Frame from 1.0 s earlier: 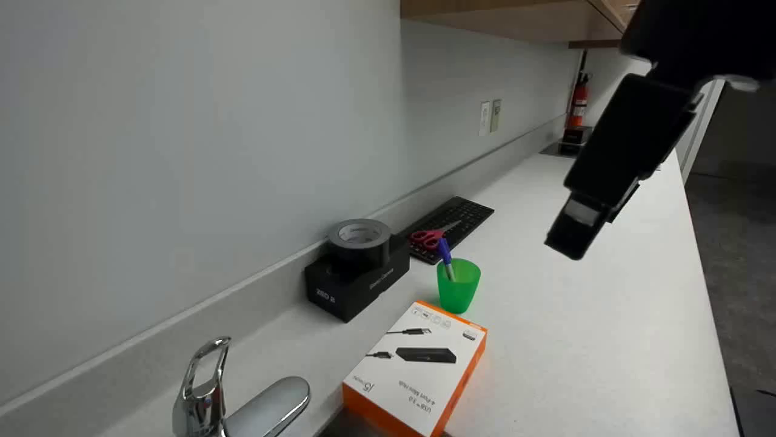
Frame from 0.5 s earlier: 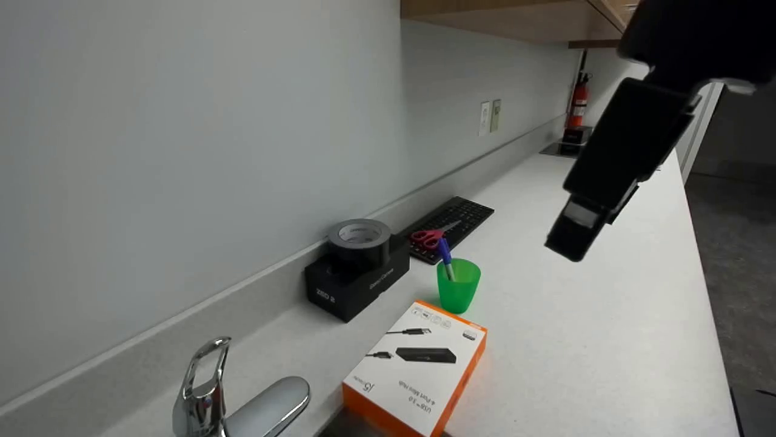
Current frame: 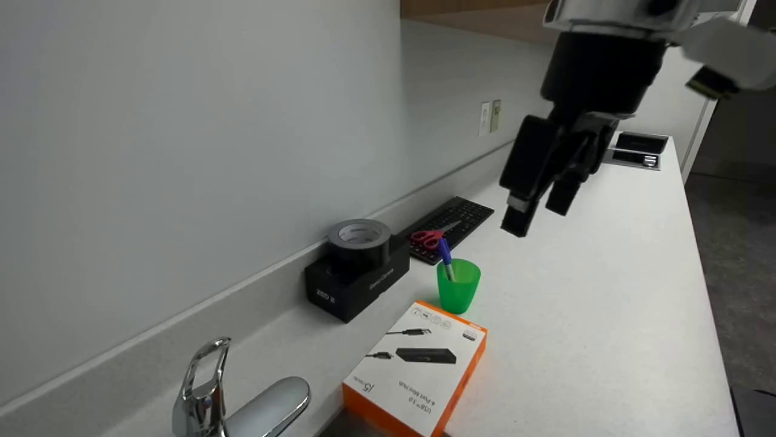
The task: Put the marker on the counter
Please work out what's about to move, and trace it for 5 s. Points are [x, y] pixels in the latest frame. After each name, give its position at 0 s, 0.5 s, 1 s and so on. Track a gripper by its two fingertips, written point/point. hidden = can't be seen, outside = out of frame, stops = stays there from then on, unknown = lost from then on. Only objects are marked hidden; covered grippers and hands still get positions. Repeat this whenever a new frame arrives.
blue-capped marker: [451, 271] [451, 271] [451, 271] [451, 271] [451, 271] [451, 271] [451, 271] [451, 270] [453, 256] [492, 240] [543, 272]
gripper: [553, 209]/[513, 228] [512, 224]/[470, 238] [511, 224]/[470, 238] [504, 238]/[463, 252] [489, 239]/[449, 250] [474, 238]/[433, 246] [460, 244]/[423, 251] [444, 247]/[432, 249] [444, 230]/[438, 231] [475, 191]/[468, 192] [529, 247]/[523, 249]

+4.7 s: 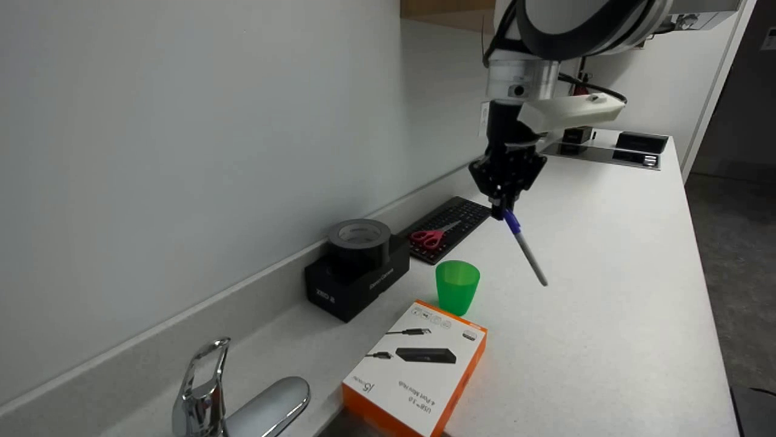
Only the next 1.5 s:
blue-capped marker: [525, 248] [558, 294] [564, 319] [552, 327]
gripper: [504, 213]/[498, 215] [538, 266]/[533, 269] [538, 291]/[533, 294] [535, 277]/[513, 288]

